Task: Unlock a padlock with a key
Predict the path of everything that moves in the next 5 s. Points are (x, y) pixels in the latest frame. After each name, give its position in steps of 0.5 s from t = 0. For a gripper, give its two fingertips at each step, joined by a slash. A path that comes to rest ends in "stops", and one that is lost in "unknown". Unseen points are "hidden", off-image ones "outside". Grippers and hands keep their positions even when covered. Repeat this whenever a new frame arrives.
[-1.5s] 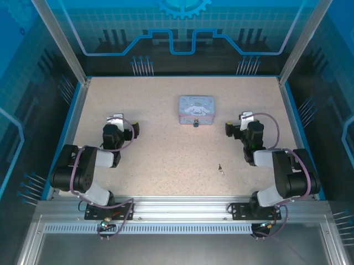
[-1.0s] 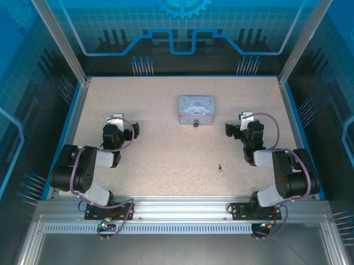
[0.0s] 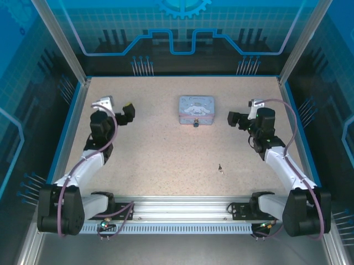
blue cartoon tin box: (196, 110) (197, 110) (197, 110) (192, 113) (180, 124) (176, 128) stops
small blue padlock: (196, 123) (196, 123) (196, 124) (193, 127) (181, 138) (179, 142) stops
small silver keys on ring: (221, 169) (221, 169) (221, 169) (221, 169) (221, 169) (221, 169) (221, 169) (221, 169) (221, 169) (219, 168) (211, 153)
robot's left gripper: (108, 106)/(127, 102) (153, 107)/(168, 103) (175, 108)/(187, 103) (177, 116)/(188, 111) (161, 132)/(174, 127) (145, 124)/(161, 119) (131, 117)/(148, 113) (128, 118)/(147, 115) (128, 119)/(146, 115) (128, 119)/(146, 115) (134, 118)/(151, 116)
robot's right gripper: (235, 111)/(254, 114) (216, 111)/(232, 116) (206, 103)/(219, 110) (197, 106)/(211, 111) (180, 119)/(196, 120) (191, 116)/(208, 115) (211, 153)/(222, 153) (218, 166)/(226, 166) (220, 168)/(225, 168) (221, 166)/(222, 166) (215, 157)/(215, 157)

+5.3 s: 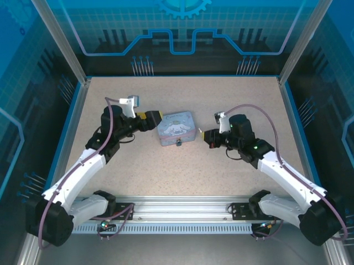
small silver keys on ring: (201, 132) (192, 116) (188, 116) (188, 116) (188, 114) (188, 114) (189, 116) (191, 118) (191, 124) (187, 123) (186, 124)
robot's left gripper: (146, 112)/(160, 111) (174, 102)/(181, 103) (187, 106)/(189, 107) (188, 106)/(188, 106) (188, 105)/(188, 105) (188, 104)/(188, 104) (188, 104)/(188, 104) (168, 102)/(178, 106) (161, 139)/(173, 140) (171, 143)/(183, 141) (172, 144)/(184, 141)
robot's right gripper: (205, 132)/(205, 132) (195, 114)/(195, 114) (191, 114)/(191, 114) (194, 113)/(199, 112) (191, 116)/(194, 113) (188, 112)/(189, 111) (189, 111)/(189, 111) (194, 117)/(194, 117) (193, 126)/(193, 126) (188, 122)/(188, 122) (186, 124)/(187, 124)

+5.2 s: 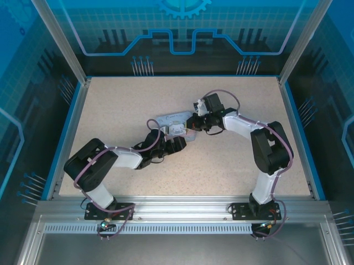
blue cartoon tin box: (176, 129) (176, 127) (177, 126) (177, 125) (178, 125) (178, 125) (178, 126) (178, 126) (182, 125) (186, 125) (189, 125)
small silver keys on ring: (186, 124) (187, 126) (186, 125) (185, 125) (185, 125) (185, 125) (185, 126) (186, 126) (190, 135) (196, 148) (196, 147)
robot's left gripper: (173, 144)/(185, 140) (176, 140)/(188, 137) (176, 138)/(188, 137) (176, 137)/(188, 137) (178, 138)/(186, 138) (178, 137)/(186, 137) (180, 138)/(186, 137) (182, 138)/(183, 138) (182, 135)/(183, 135) (188, 132)/(188, 131) (189, 130)/(189, 129)
robot's right gripper: (187, 125)/(187, 125) (189, 123)/(189, 123) (188, 123)/(189, 123) (188, 122)/(188, 122) (187, 123)/(187, 123) (187, 123)/(187, 123) (187, 123)/(187, 123) (187, 123)/(187, 123) (200, 125)/(200, 125) (198, 147)/(198, 148) (197, 146)/(197, 146)

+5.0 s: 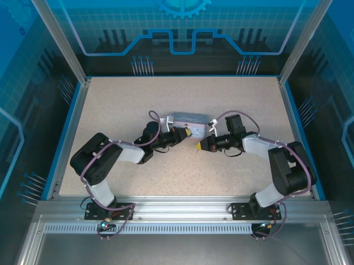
small silver keys on ring: (196, 148) (196, 141) (196, 141) (195, 139) (195, 139) (195, 138) (196, 137) (195, 135) stops
robot's right gripper: (197, 146)/(197, 146) (197, 139)/(197, 139) (197, 140)/(198, 140) (197, 138)/(197, 138) (197, 138)/(197, 138) (197, 137)/(197, 137) (197, 136)/(198, 136) (197, 134)/(197, 134) stops

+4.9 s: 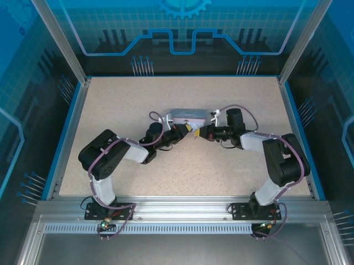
robot's left gripper: (190, 126)/(190, 126) (190, 126)/(190, 126) (190, 126)/(190, 125) (189, 125)/(190, 125) (188, 125)/(189, 124) (188, 125)/(188, 124) (188, 125)/(188, 124) (188, 124)/(188, 124) (189, 124)/(189, 124) (190, 127)/(192, 126) (193, 132)/(195, 131)

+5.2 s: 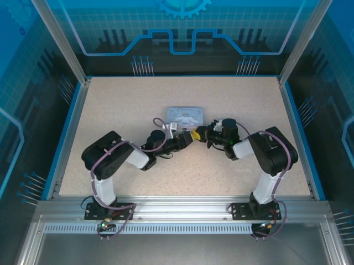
small silver keys on ring: (191, 133) (192, 139) (190, 142) (189, 142) (189, 143) (189, 143) (189, 143) (189, 143) hidden hidden hidden
robot's left gripper: (190, 137)/(195, 134) (180, 143)/(185, 139) (181, 142)/(185, 139) (183, 140)/(185, 137) stops
robot's right gripper: (194, 129)/(194, 130) (194, 137)/(194, 137) (191, 140)/(191, 140) (190, 140)/(191, 140) (190, 140)/(190, 140) (191, 141)/(192, 144) (190, 140)/(191, 143) (197, 138)/(199, 140) (197, 150)/(201, 147) (190, 159)/(195, 152) (187, 148)/(192, 143)

